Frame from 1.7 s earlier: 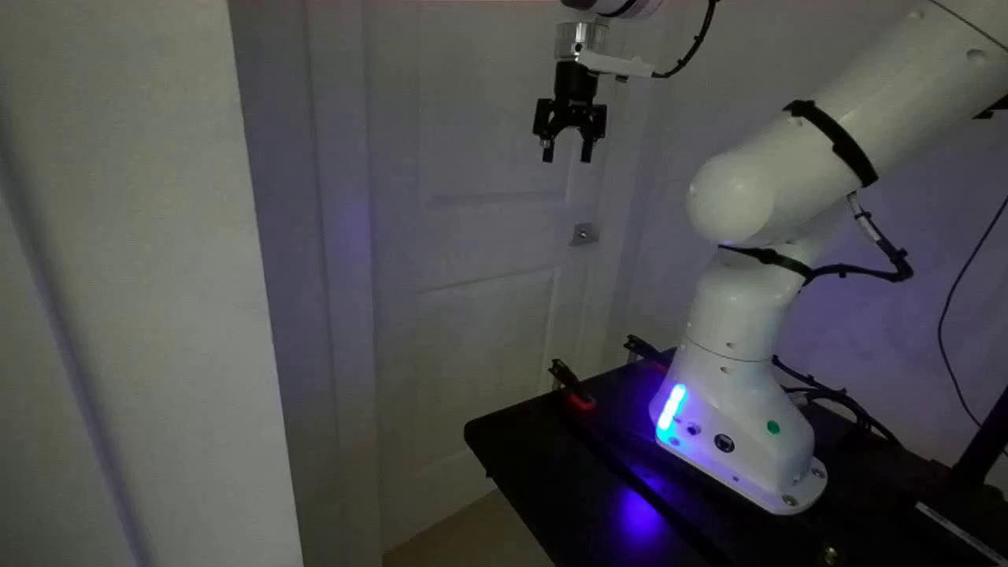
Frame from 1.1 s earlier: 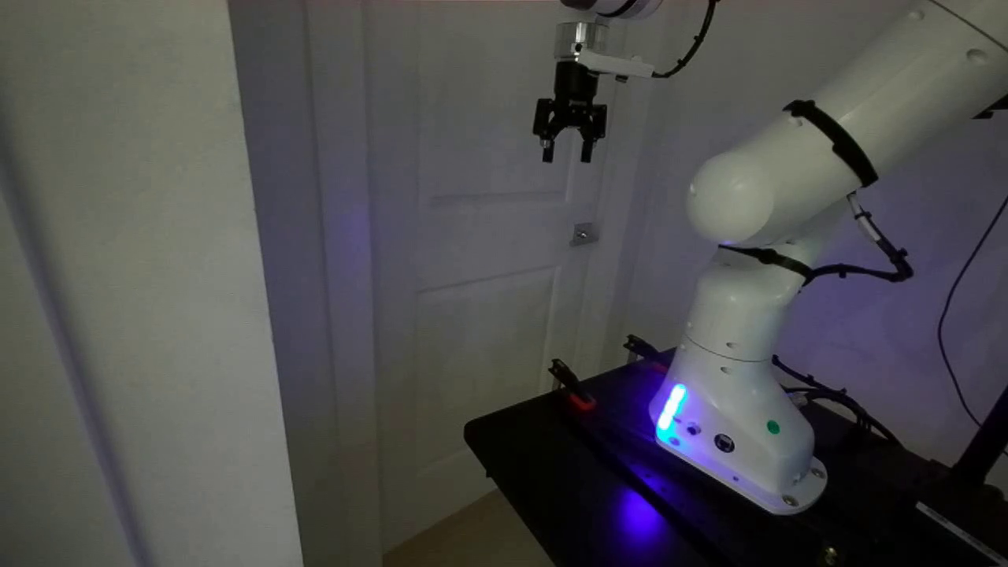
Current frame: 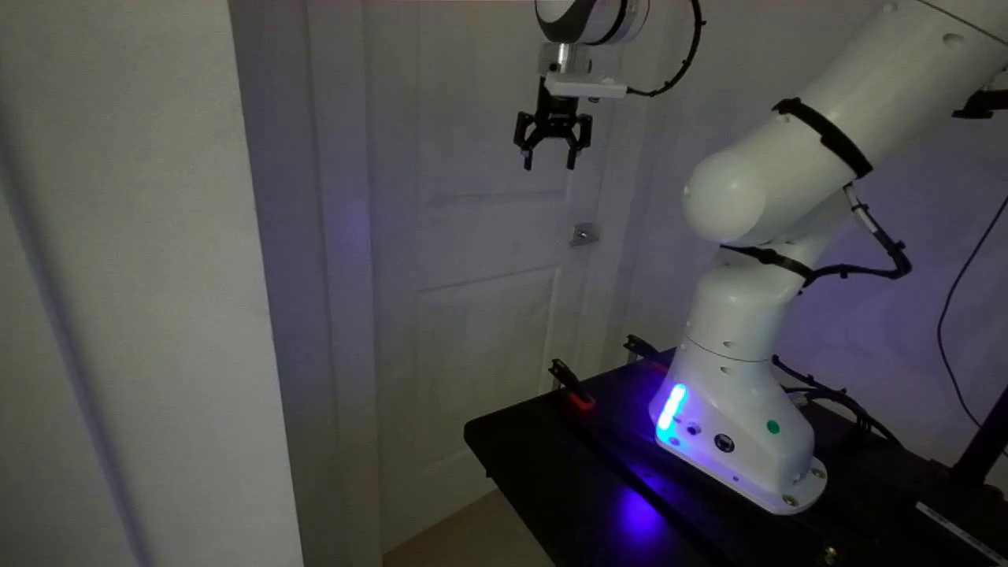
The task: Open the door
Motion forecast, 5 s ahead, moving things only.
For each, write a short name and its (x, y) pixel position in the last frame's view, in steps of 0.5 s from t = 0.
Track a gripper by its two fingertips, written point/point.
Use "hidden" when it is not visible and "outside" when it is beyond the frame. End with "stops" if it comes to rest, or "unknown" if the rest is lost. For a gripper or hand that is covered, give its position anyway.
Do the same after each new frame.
gripper: (568, 169)/(529, 169) (589, 182)/(551, 184) (598, 194)/(561, 190) (601, 205)/(567, 198) (606, 207)/(574, 198) (598, 216)/(567, 207) (590, 231)/(561, 223) (590, 242)/(562, 234) (586, 260)/(558, 251) stops

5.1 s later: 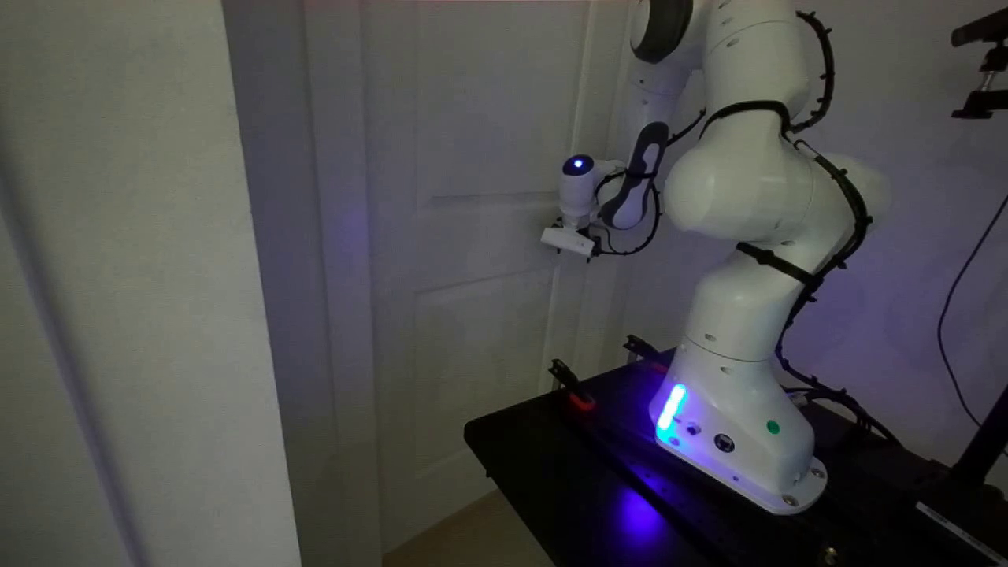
gripper: (586, 261)/(559, 252) (588, 254)/(561, 245) (598, 234)/(571, 226) (603, 236)/(591, 232) (613, 252)/(590, 246) (616, 250)/(589, 244) (611, 241)/(584, 236) (596, 222)/(568, 217) (601, 236)/(573, 229) (598, 256)/(571, 248) (586, 256)/(569, 251)

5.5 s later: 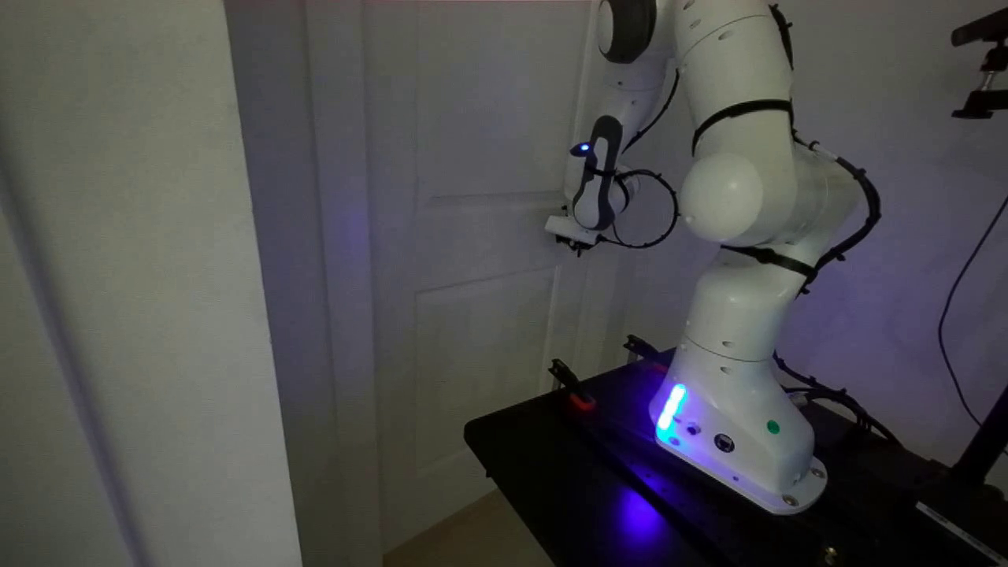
gripper: (579, 255)/(575, 254) (578, 264)/(577, 264) (583, 266)/(582, 266) (585, 266)/(585, 266) (587, 264)/(586, 264) (587, 257)/(586, 257) (587, 256)/(586, 256) (586, 256)/(586, 256) (593, 250)/(593, 250) stops

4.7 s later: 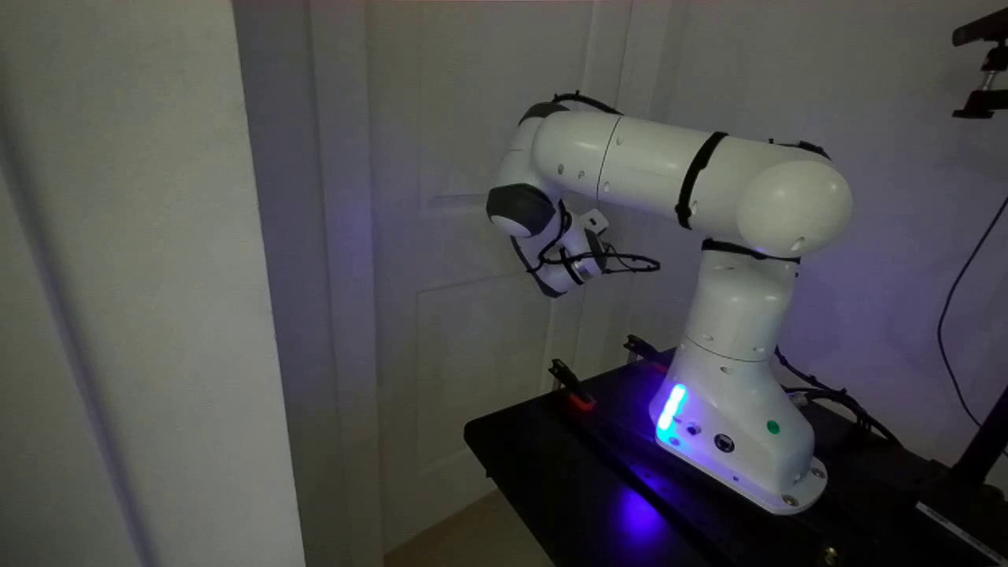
white panel door: (487, 239) (487, 239) (487, 239) (485, 239) (482, 239) (478, 239) (474, 239) (472, 239) (470, 239) (467, 239) (461, 239)
gripper: (596, 250)/(595, 250) (599, 250)/(598, 250) (600, 249)/(599, 249) (598, 249)/(597, 249) (592, 250)/(592, 250) (585, 249)/(584, 249) (573, 239)/(573, 239) (569, 237)/(568, 237) (570, 239)/(559, 235) (572, 241)/(549, 232) (558, 236)/(535, 227)

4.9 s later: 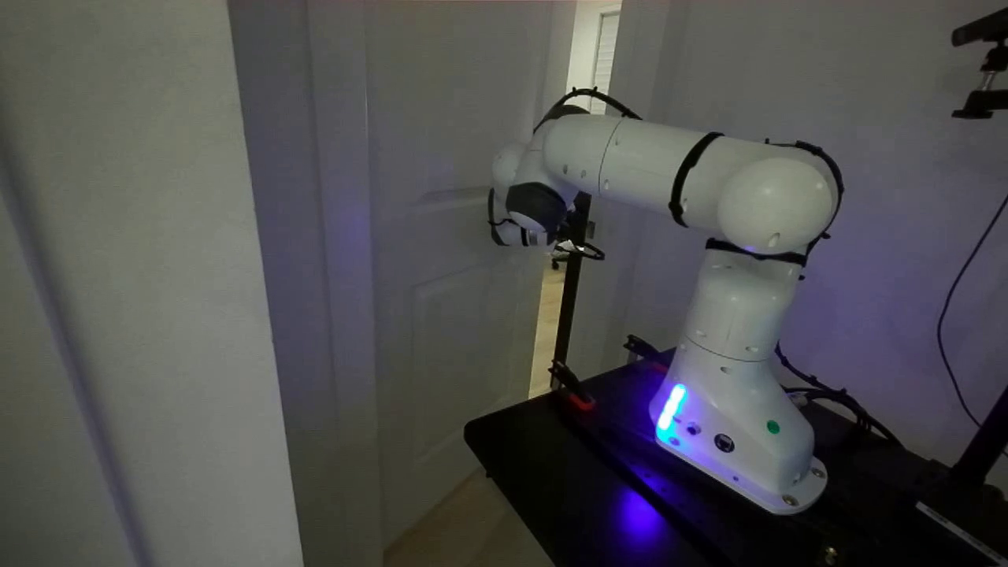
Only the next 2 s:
gripper: (562, 238)/(539, 229) (548, 231)/(525, 221) (545, 217)/(521, 208) (541, 200)/(516, 193) (555, 184)/(528, 180)

